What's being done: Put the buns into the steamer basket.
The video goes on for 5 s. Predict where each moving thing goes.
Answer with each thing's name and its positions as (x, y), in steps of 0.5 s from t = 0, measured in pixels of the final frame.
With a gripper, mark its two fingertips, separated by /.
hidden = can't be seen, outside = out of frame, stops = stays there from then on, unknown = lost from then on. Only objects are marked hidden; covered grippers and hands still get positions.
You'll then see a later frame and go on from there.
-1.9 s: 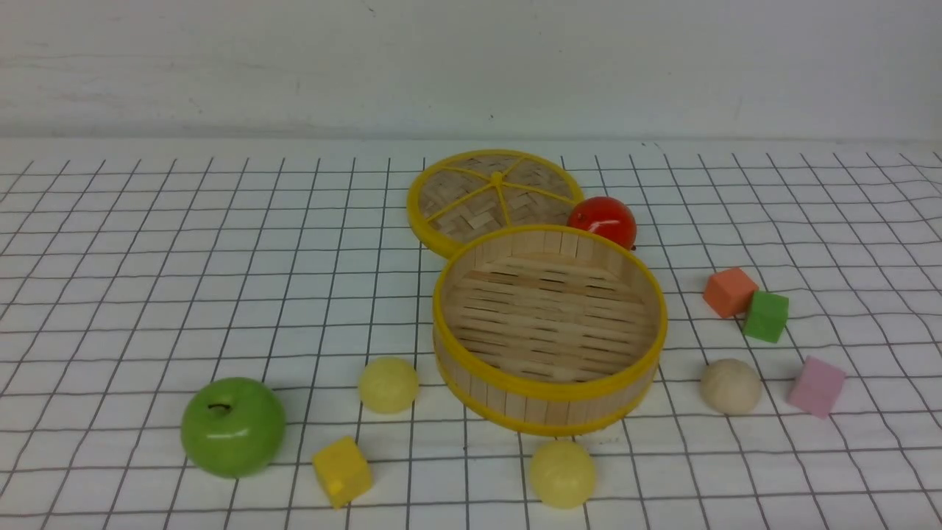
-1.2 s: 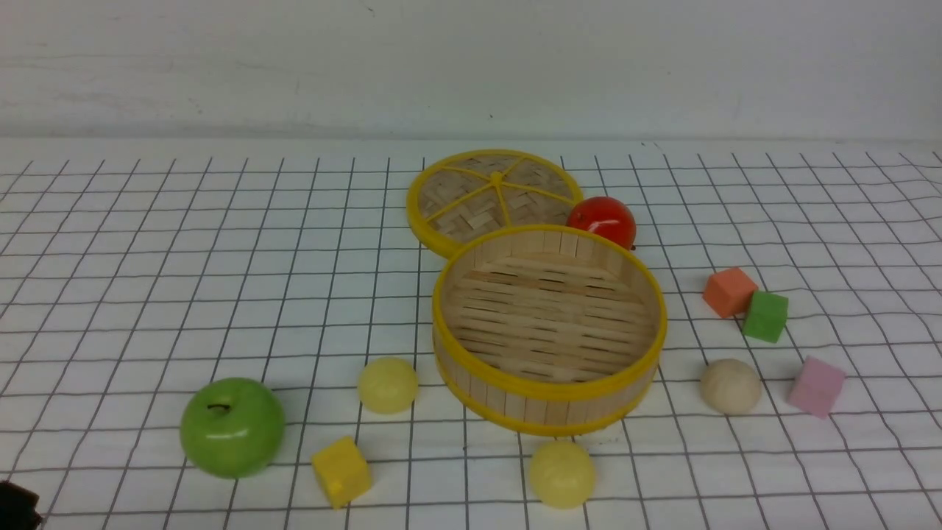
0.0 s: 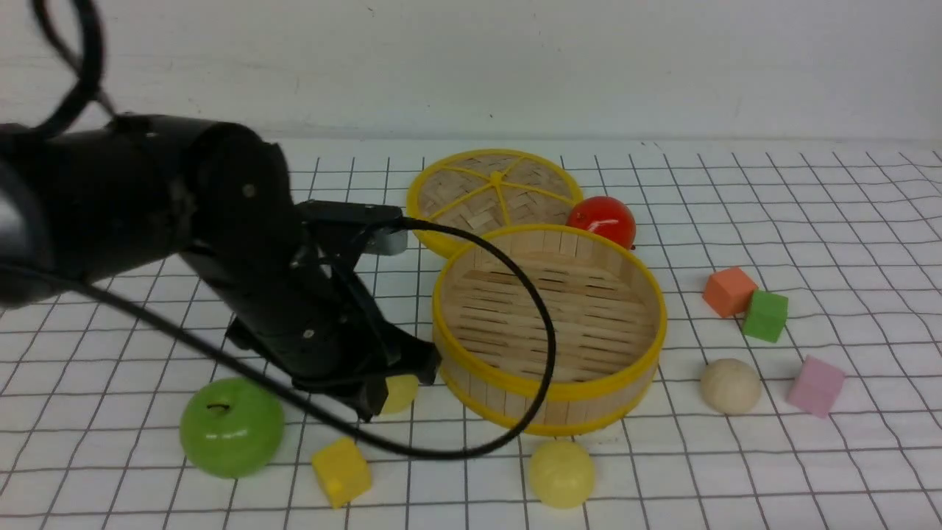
yellow bun: (389, 384) (389, 384) (389, 384) (389, 384) (425, 293) (499, 317) (502, 322) hidden hidden hidden hidden
yellow bun: (562, 474) (562, 474) (562, 474) (562, 474) (562, 474) (562, 474) (562, 474) (562, 474) (561, 479) (558, 506) (563, 459)
robot's left gripper: (389, 389)/(390, 389) (389, 357)/(421, 365) (398, 358)/(424, 366) (413, 363)/(413, 363) (437, 265)/(437, 265) (513, 286)/(525, 289) (506, 294)/(540, 306) (580, 457)/(605, 476) (582, 439)/(617, 464) (593, 478)/(593, 478) (622, 300)/(622, 300)

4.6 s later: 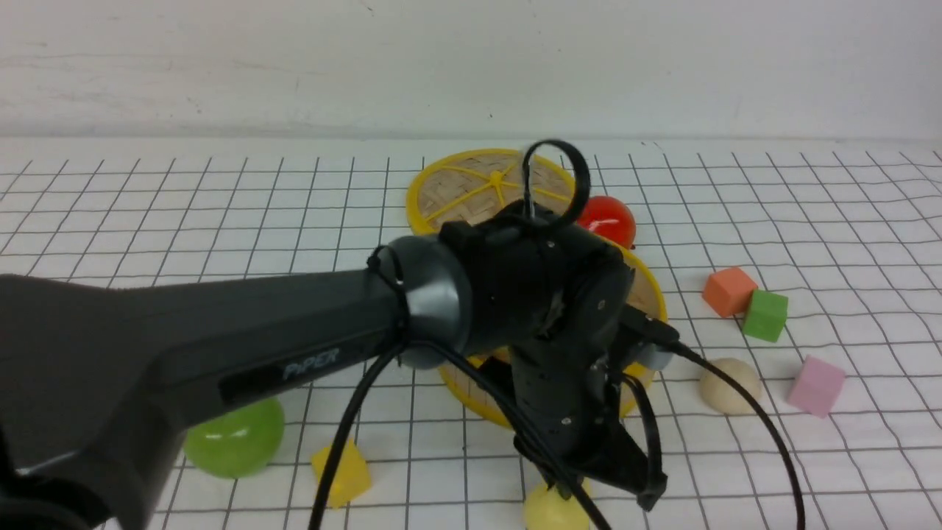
yellow bun: (558, 512) (564, 445) (570, 379) (573, 352) stops
white bun: (730, 386) (730, 386) (730, 386) (730, 386) (730, 386) (730, 386) (730, 386) (730, 386) (733, 389) (690, 341) (647, 309)
robot's left gripper: (594, 480)/(594, 480) (605, 296)/(606, 296) (570, 307)/(618, 328) (566, 225)/(566, 225) (304, 374)/(304, 374) (252, 443)/(252, 443) stops
robot's right gripper: outside outside outside outside outside outside (738, 372)/(753, 371) (702, 361)/(738, 359) (712, 372)/(735, 370) (732, 338)/(734, 337) (598, 267)/(601, 267)

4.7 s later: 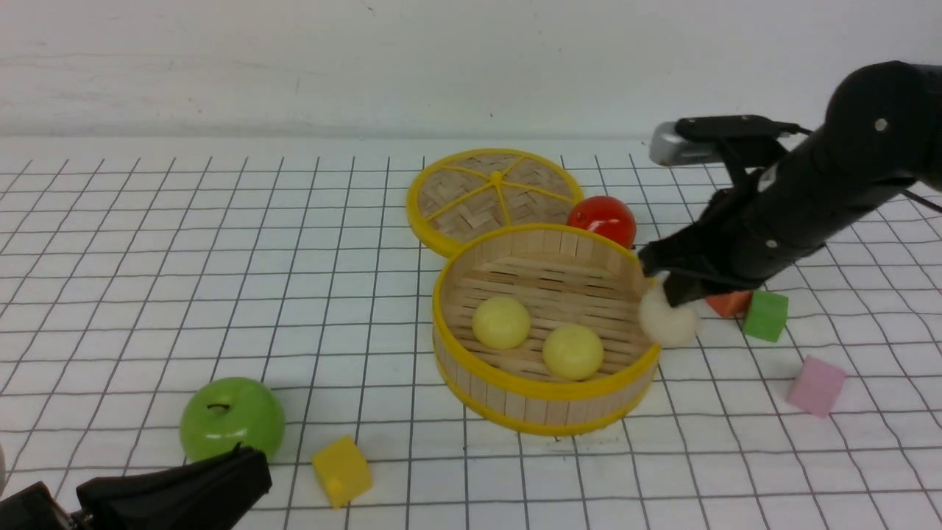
white bun: (668, 317) (632, 304) (596, 291) (581, 286) stops
robot's left gripper: (255, 444)/(255, 444) (254, 443)/(256, 444) (254, 443)/(256, 444) (253, 443)/(257, 445) (253, 444)/(257, 446) (252, 444)/(258, 447) (257, 452)/(264, 455) (256, 452)/(264, 456) (191, 401)/(191, 401) (15, 514)/(15, 514) outside
robot's right gripper: (669, 296)/(672, 295) (580, 281)/(589, 280) (599, 238)/(645, 232) (835, 352)/(835, 352) outside outside outside stops

